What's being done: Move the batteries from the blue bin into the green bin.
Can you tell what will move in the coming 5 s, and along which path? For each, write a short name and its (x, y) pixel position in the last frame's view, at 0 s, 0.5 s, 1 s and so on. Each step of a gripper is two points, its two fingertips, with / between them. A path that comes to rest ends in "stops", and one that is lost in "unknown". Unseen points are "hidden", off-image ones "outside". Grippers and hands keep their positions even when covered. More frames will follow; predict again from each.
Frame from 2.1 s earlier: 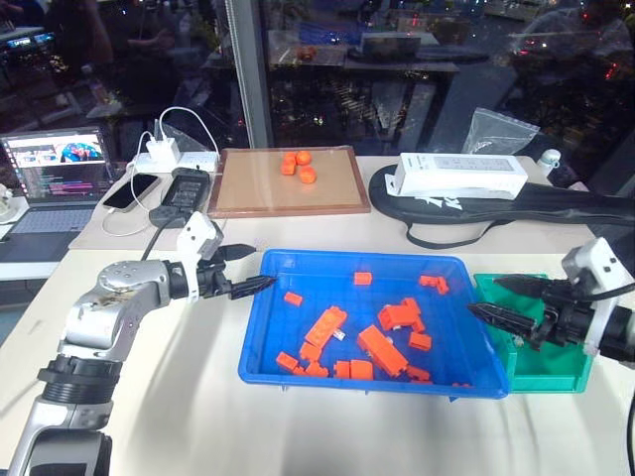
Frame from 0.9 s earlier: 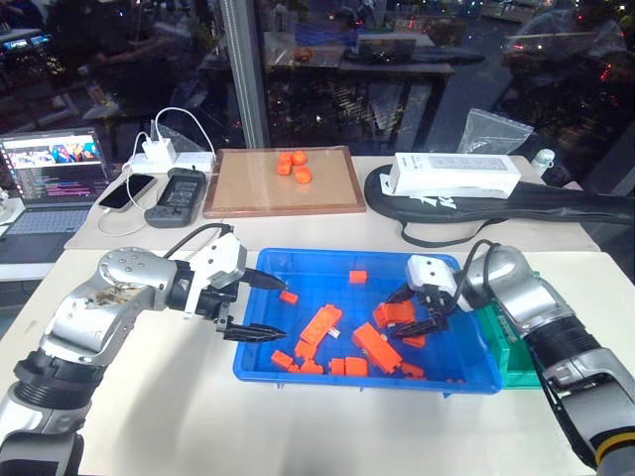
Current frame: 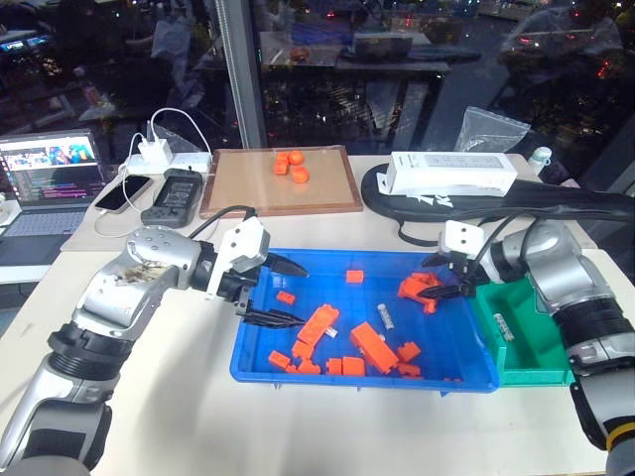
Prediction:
silver battery: (385, 316) (384, 316) (383, 314) (427, 316) (470, 318) hidden hidden hidden hidden hidden hidden
silver battery: hidden hidden (371, 354) (371, 354) (371, 354) (371, 354) (373, 355) (375, 355) stops
large orange block: (376, 348) (376, 348) (376, 348) (376, 348) (376, 348) (376, 348) (378, 349) (380, 349) (404, 337) (384, 294) (379, 297)
small orange block: (408, 351) (408, 351) (408, 351) (408, 351) (408, 351) (408, 351) (411, 352) (414, 352) (426, 355) (427, 337) (427, 337)
small orange block: (411, 370) (411, 370) (411, 370) (411, 370) (411, 370) (411, 370) (411, 370) (411, 370) (428, 370) stops
left gripper: (309, 275)/(306, 322) (306, 276)/(304, 323) (304, 277)/(303, 323) (320, 267)/(320, 313) (336, 257)/(338, 303) (342, 249)/(344, 295) (325, 255)/(328, 299) (309, 262)/(312, 303) (312, 262)/(315, 306) stops
right gripper: (422, 264)/(417, 295) (397, 279)/(398, 314) (375, 301)/(380, 329) (423, 297)/(423, 329) (471, 292)/(466, 329) (513, 278)/(507, 317) (444, 293)/(432, 329) (375, 308)/(357, 340) (382, 317)/(371, 339) (366, 279)/(354, 297) (369, 262)/(359, 301)

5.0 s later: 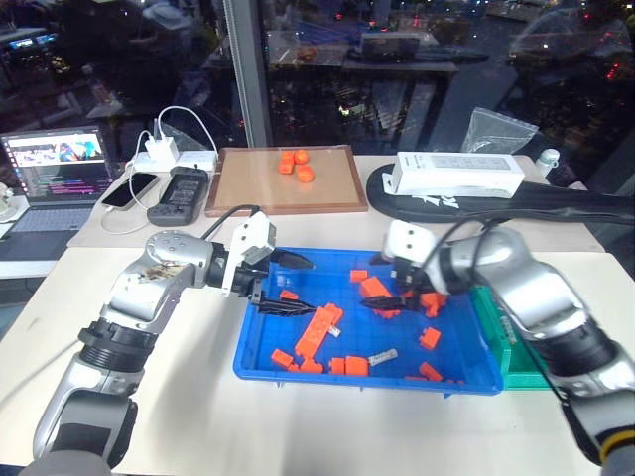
silver battery: (380, 356) (380, 356) (383, 345) (486, 278) hidden hidden hidden hidden hidden hidden hidden
silver battery: (509, 329) hidden hidden (507, 328) (499, 317) hidden hidden (497, 310) hidden hidden (497, 310)
large orange block: (319, 326) (316, 326) (316, 326) (316, 326) (316, 326) (316, 326) (309, 322) (298, 314) (333, 278) stops
small orange block: (305, 349) (305, 349) (305, 349) (305, 349) (305, 349) (305, 349) (289, 348) (264, 346) stops
small orange block: (311, 368) (311, 368) (311, 368) (311, 368) (311, 368) (311, 368) (306, 366) (299, 364) stops
left gripper: (315, 266)/(317, 309) (321, 273)/(320, 316) (320, 280)/(315, 324) (330, 275)/(324, 320) (324, 274)/(318, 320) (297, 283)/(292, 327) (279, 289)/(276, 333) (273, 291)/(273, 335) (279, 291)/(278, 335) (287, 289)/(284, 332) (281, 300)/(277, 344)
right gripper: (369, 262)/(359, 301) (386, 327)/(391, 374) (389, 337)/(387, 348) (496, 274)/(491, 285) (490, 250)/(480, 280) (382, 266)/(380, 308) (322, 293)/(327, 328) (311, 296)/(314, 318) (346, 259)/(343, 286) (322, 294)/(327, 335) (317, 313)/(319, 339)

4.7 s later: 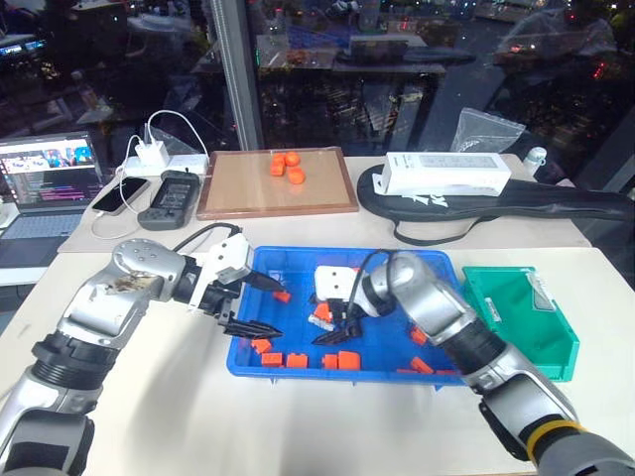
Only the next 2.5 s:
silver battery: (321, 323) (330, 331) (384, 304) (506, 291) (522, 321) (508, 317)
left gripper: (285, 290)/(282, 334) (278, 306)/(274, 350) (296, 294)/(290, 339) (342, 263)/(339, 309) (348, 237)/(352, 278) (309, 214)/(323, 255)
right gripper: (309, 300)/(312, 342) (323, 321)/(323, 337) (380, 298)/(377, 310) (505, 286)/(500, 297) (531, 277)/(509, 311) (556, 184)/(519, 208)

